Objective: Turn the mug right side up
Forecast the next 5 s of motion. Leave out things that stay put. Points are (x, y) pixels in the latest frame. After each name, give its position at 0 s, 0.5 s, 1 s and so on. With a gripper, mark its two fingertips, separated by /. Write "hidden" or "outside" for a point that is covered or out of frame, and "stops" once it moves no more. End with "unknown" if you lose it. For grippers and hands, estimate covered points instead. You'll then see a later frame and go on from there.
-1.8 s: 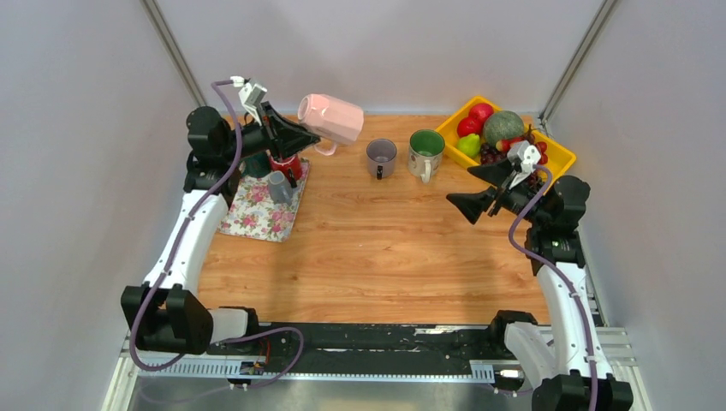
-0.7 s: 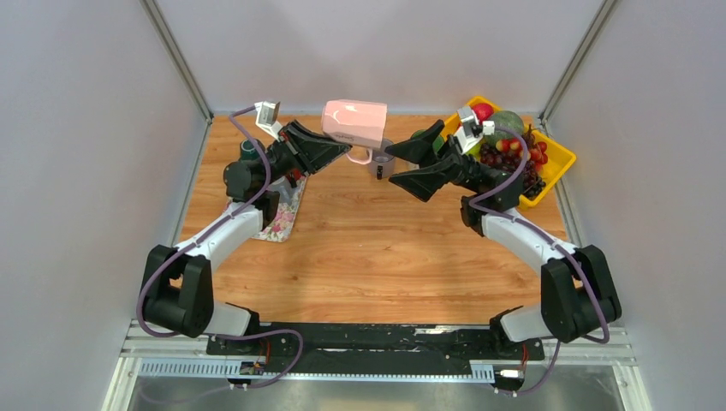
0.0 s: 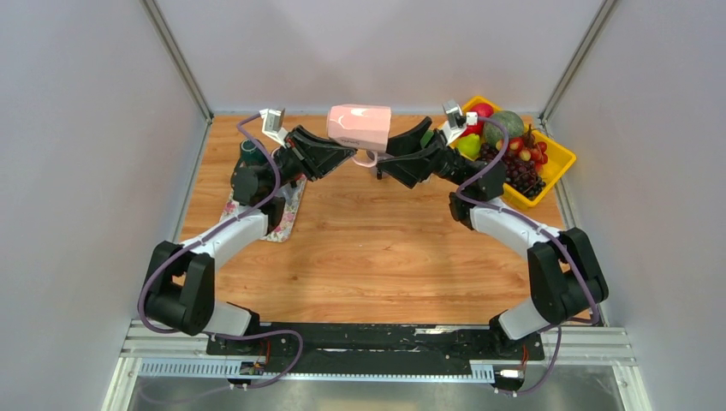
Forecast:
robot's left gripper: (355, 146)/(355, 148) (358, 149)/(358, 152) (358, 150)/(358, 151) (358, 149)/(358, 151) (360, 150)/(360, 152) (361, 151)/(361, 153) (362, 152)/(362, 155) (364, 154)/(366, 163) (364, 162)/(368, 171) (342, 165)/(350, 176) (297, 175)/(314, 187)
robot's right gripper: (377, 161)/(375, 143) (373, 160)/(371, 146) (370, 158)/(369, 149) (370, 157)/(369, 149) (369, 153)/(368, 150) (370, 151)/(370, 150) (371, 151)/(371, 150) (373, 151)/(373, 150) (374, 142)/(374, 142) stops

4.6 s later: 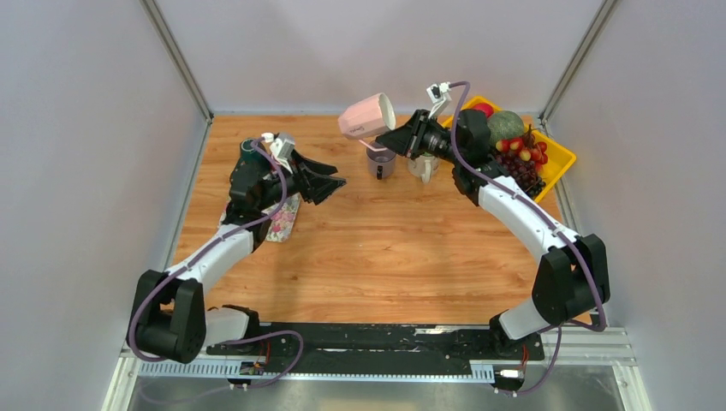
pink mug: (366, 118) (360, 118) (349, 124) (345, 125) (342, 129) hidden hidden (335, 149) stops
robot's left gripper: (336, 168)/(345, 179) (284, 177)/(303, 190) (239, 192)/(264, 202) (220, 197)/(247, 202) (216, 199)/(244, 203) stops
robot's right gripper: (377, 138)/(378, 138) (369, 136)/(371, 136) (359, 145)/(361, 144) (351, 143)/(354, 142) (344, 148)/(348, 147) (341, 154)/(345, 153) (341, 158)/(344, 157) (338, 164)/(341, 164) stops

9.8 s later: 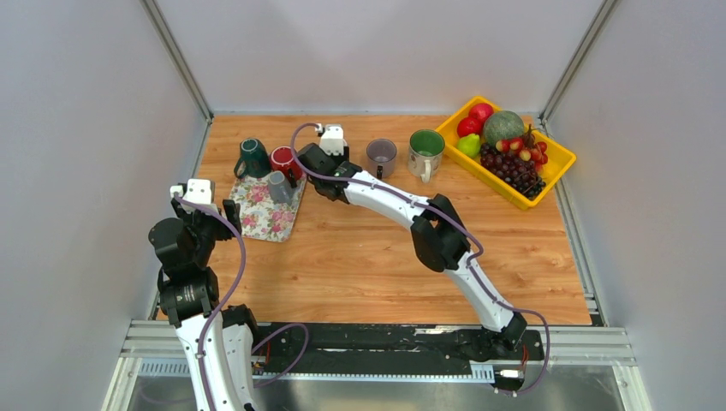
robot's right gripper: (326, 170)/(342, 169) (315, 170)/(337, 167) (288, 197)/(307, 177) (288, 212)/(303, 193) (281, 200)/(296, 185) (282, 196)/(293, 186) (281, 193)/(292, 184) (282, 192)/(291, 185) (283, 190)/(290, 184) (284, 190)/(288, 187) (284, 189)/(285, 189)

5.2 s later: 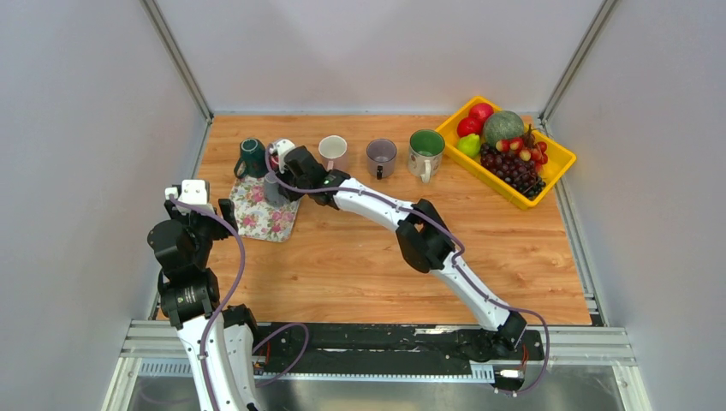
small grey-blue mug: (276, 190) (290, 167) (319, 139) (348, 110) (387, 99) (411, 104) (413, 106) (403, 112) (398, 117) stops
robot's left gripper: (201, 202)/(232, 202) (201, 202)/(232, 202) (221, 198)/(249, 201) (277, 178)/(292, 179) (337, 140)/(344, 145) (393, 143)/(392, 146) (398, 136)/(394, 142) (403, 140)/(399, 145) (403, 142)/(401, 146) (399, 142)/(399, 143) (396, 144)/(395, 145)
robot's right gripper: (284, 189)/(284, 189) (291, 171)/(292, 170) (309, 165)/(310, 165) (356, 115)/(356, 115) (403, 107)/(403, 107) (425, 113)/(425, 113) (425, 115)/(425, 115) (414, 123)/(414, 123) (407, 131)/(407, 131) stops

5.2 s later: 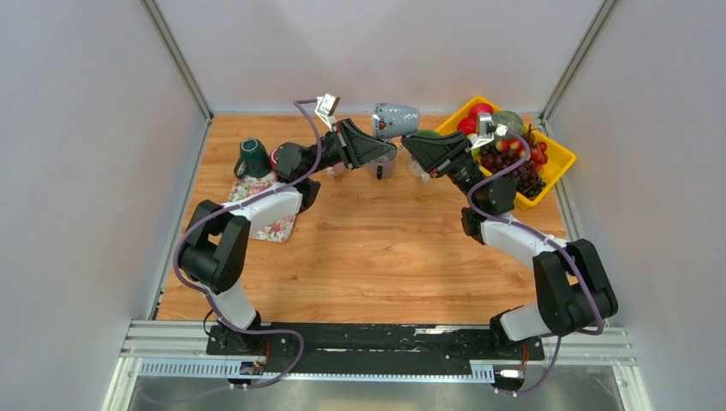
small grey-blue mug: (395, 120) (388, 115) (368, 118) (355, 132) (343, 149) (350, 164) (368, 174) (389, 181) (400, 187) hidden hidden
robot's left gripper: (394, 145)/(394, 146) (389, 140)/(389, 140) (369, 142)/(370, 143) (355, 159)/(356, 160) (339, 172)/(341, 173) (344, 186)/(346, 187) (358, 198)/(361, 199) (385, 196)/(387, 197) (401, 214)/(403, 215) (409, 224)/(412, 225) (416, 225)/(419, 226)
robot's right gripper: (405, 137)/(405, 136) (403, 141)/(404, 136) (403, 149)/(409, 136) (423, 151)/(436, 131) (436, 143)/(461, 128) (452, 146)/(483, 140) (462, 149)/(496, 146) (479, 153)/(516, 154) (490, 152)/(527, 155) (493, 158)/(530, 162) (495, 158)/(533, 162)

